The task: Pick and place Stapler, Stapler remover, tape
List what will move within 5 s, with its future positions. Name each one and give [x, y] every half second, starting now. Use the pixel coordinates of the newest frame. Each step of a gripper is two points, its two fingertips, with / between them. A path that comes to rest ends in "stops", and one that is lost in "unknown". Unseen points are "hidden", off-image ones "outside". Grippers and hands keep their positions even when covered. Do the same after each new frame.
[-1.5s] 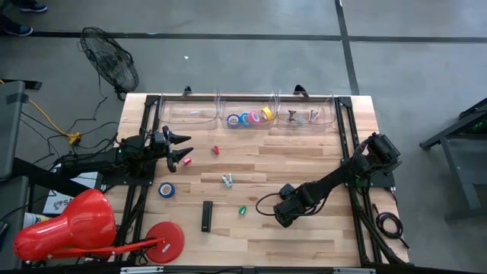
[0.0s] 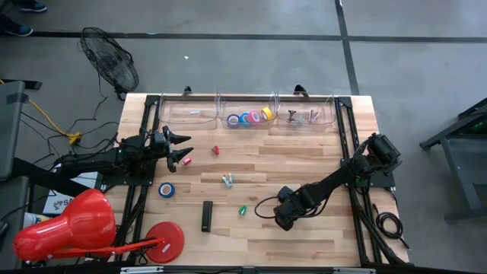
small red stapler: hidden hidden hidden hidden hidden hidden hidden hidden [255, 186] [240, 161] [236, 140]
robot's right gripper: [290, 213]/[292, 211] [290, 215]/[293, 211] [289, 217]/[294, 210] [291, 218]/[295, 210] [295, 217]/[299, 208] [292, 215]/[296, 207] [290, 214]/[293, 209] [279, 212]/[280, 210] [252, 189]/[253, 187] [237, 163]/[238, 160] [234, 142]/[234, 140]

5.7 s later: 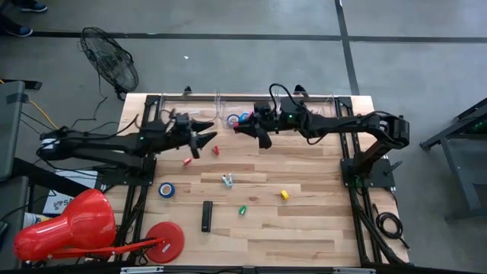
small red stapler: [236, 126] [239, 125] [238, 125] [237, 124] [237, 124] [237, 125] [235, 123] [222, 117] hidden hidden hidden
robot's left gripper: [215, 123]/[218, 132] [236, 123]/[239, 132] [238, 123]/[240, 131] [238, 125]/[240, 131] [239, 127]/[239, 129] [239, 129]/[240, 130] [238, 128]/[239, 129] [222, 117]/[224, 118] [202, 108]/[204, 108] [196, 113]/[198, 113] [195, 116]/[201, 115]
robot's right gripper: [234, 127]/[234, 125] [236, 129]/[235, 127] [236, 128]/[235, 126] [235, 127]/[235, 125] [235, 127]/[235, 125] [235, 129]/[234, 125] [236, 126]/[235, 119] [241, 114]/[241, 108] stops

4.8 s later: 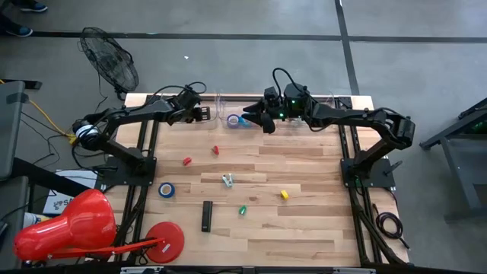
robot's left gripper: [194, 115]/[200, 115] [193, 115]/[199, 115] [187, 123]/[193, 125] [181, 144]/[187, 147] [181, 153]/[187, 156] [184, 156]/[189, 160] [182, 158]/[188, 162] [183, 161]/[186, 163] [187, 159]/[190, 161] [199, 125]/[201, 127] [187, 110]/[190, 111]
robot's right gripper: [242, 116]/[243, 110] [243, 117]/[244, 112] [263, 123]/[265, 116] [277, 136]/[279, 129] stops

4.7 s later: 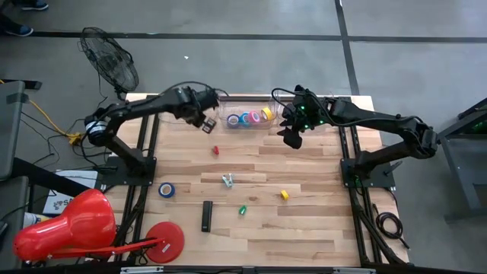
clear plastic bin: [189, 111] [189, 111] [189, 111] [189, 111] [189, 111] [189, 112] [187, 119] [186, 125] stops
robot's left gripper: [194, 118]/[197, 119] [188, 110]/[190, 111] [199, 115]/[201, 116] [201, 118]/[204, 119] [200, 117]/[206, 119] [207, 116]/[211, 120] [213, 128]/[215, 133] [215, 123]/[214, 130] [217, 129]/[216, 136] [218, 141]/[214, 147] [218, 144]/[210, 153]

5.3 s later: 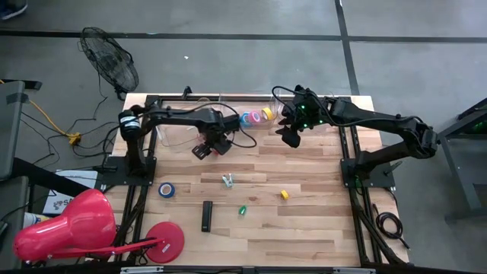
robot's left gripper: [217, 145]/[210, 152] [219, 146]/[213, 151] [218, 147]/[214, 150] [219, 149]/[215, 152] [217, 149]/[215, 151] [214, 147]/[214, 150] [213, 136]/[214, 139] [205, 120]/[207, 122] [194, 112]/[196, 113] [190, 111]/[193, 112] [186, 129]/[189, 130]

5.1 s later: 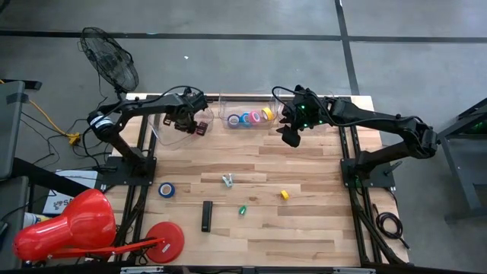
robot's left gripper: [186, 130]/[189, 131] [185, 122]/[193, 124] [186, 118]/[193, 120] [185, 134]/[192, 137] [178, 158]/[186, 161] [169, 182]/[178, 183] [167, 189]/[174, 190] stops

